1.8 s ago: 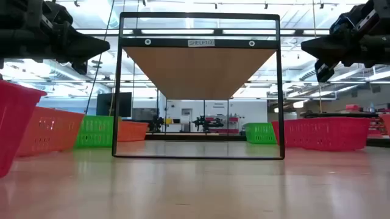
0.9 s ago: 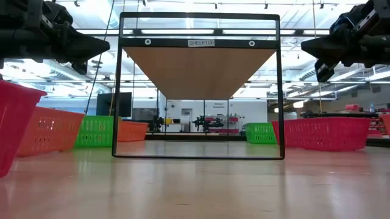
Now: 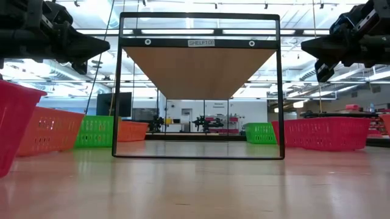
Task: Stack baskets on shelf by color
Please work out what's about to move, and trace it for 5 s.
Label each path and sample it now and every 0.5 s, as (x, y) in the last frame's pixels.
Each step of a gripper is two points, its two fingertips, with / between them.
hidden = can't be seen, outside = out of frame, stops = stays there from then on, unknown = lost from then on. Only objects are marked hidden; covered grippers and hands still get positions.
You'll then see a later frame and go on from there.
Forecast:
robot's left gripper: (110, 48)/(109, 46) (110, 48)/(109, 46) (110, 48)/(109, 46) (110, 47)/(109, 45) outside outside outside outside outside outside (143, 6)/outside
robot's right gripper: (300, 47)/(300, 48) (300, 47)/(299, 48) (300, 47)/(300, 48) (300, 47)/(300, 48) (300, 47)/(299, 48) (299, 45)/(299, 45) outside outside outside outside outside

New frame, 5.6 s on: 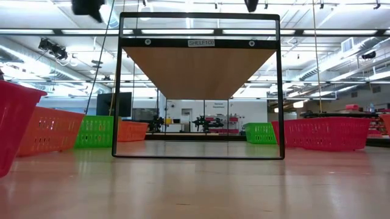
green plastic basket: (99, 131) (99, 131) (99, 131) (99, 131) (99, 131) (98, 131) (97, 131) (97, 131) (97, 131) (94, 118) (115, 72)
robot's left gripper: (102, 25)/(104, 7) (88, 65)/(91, 58) (95, 83)/(91, 73) (97, 112)/(92, 107) (103, 117)/(100, 115) (100, 116)/(99, 116) (101, 92)/(100, 92) (95, 112)/(90, 113) (88, 125)/(82, 126) (79, 118)/(79, 118) (108, 54)/(108, 54)
robot's right gripper: outside outside/(226, 10) outside/(230, 15) outside/(230, 16) outside/(231, 14) outside/(231, 15) outside/(231, 14) outside/(232, 12) outside/(232, 12) outside/(232, 13) outside/(230, 9)

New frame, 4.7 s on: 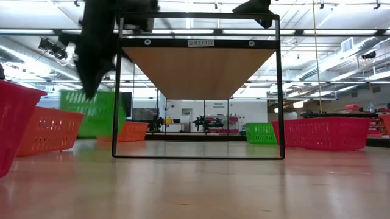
green plastic basket: (93, 113) (127, 52) (178, 34) (193, 44) (197, 49) (197, 52) (197, 54) hidden hidden hidden hidden
robot's left gripper: (89, 98)/(89, 98) (122, 36)/(121, 36) (151, 31)/(149, 31) (175, 41)/(170, 42) (180, 41)/(172, 43) (169, 15)/(169, 10) (177, 3)/outside (173, 1)/outside outside outside (168, 0)/outside
robot's right gripper: outside/(232, 14) outside outside outside/(252, 13) (244, 20)/(247, 33) (249, 9)/(247, 24) (230, 19)/(227, 33) (216, 41)/(214, 52) (210, 53)/(210, 60) (207, 60)/(208, 63) (229, 25)/(229, 28)

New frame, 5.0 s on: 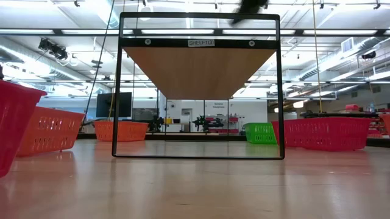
robot's right gripper: (236, 31)/(236, 33) (262, 72)/(263, 73) (235, 69)/(239, 71) (238, 71)/(241, 73) (229, 66)/(231, 70) (216, 78)/(220, 82) (213, 77)/(217, 80) (207, 71)/(211, 74) (203, 64)/(206, 70) (204, 68)/(208, 72) (200, 62)/(203, 67)

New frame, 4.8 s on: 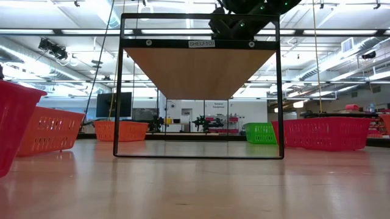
orange plastic basket: (38, 130) (38, 130) (38, 130) (38, 130) (38, 130) (38, 130) (38, 130) (35, 105) (76, 26) (153, 26) (194, 37)
robot's left gripper: (170, 0)/outside (159, 9)/(161, 2) (125, 22)/(122, 16) (72, 45)/(62, 34) outside outside outside outside (64, 23)/(64, 23) (149, 25)/(149, 25) (191, 44)/(191, 44)
robot's right gripper: (201, 65)/(205, 69) (208, 51)/(211, 58) (246, 42)/(248, 51) (266, 27)/(266, 37) (276, 27)/(277, 37) (273, 28)/(276, 38) (269, 30)/(274, 39) (269, 28)/(272, 37) (263, 21)/(265, 31) (284, 20)/(285, 31) (299, 11)/(301, 22)

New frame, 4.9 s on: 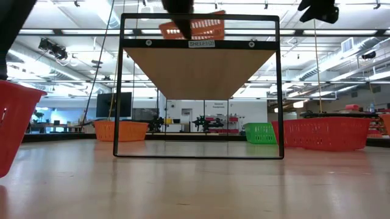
orange plastic basket: (193, 35) (199, 48) (202, 56) hidden hidden hidden hidden hidden hidden hidden hidden
robot's left gripper: (188, 40)/(188, 40) (194, 61)/(194, 61) (192, 63)/(192, 63) (192, 64)/(192, 62) (192, 64)/(193, 62) (192, 62)/(192, 61) (191, 62)/(191, 61) (190, 64)/(190, 62) (190, 64)/(190, 63) (189, 63)/(189, 60) (184, 56)/(183, 52)

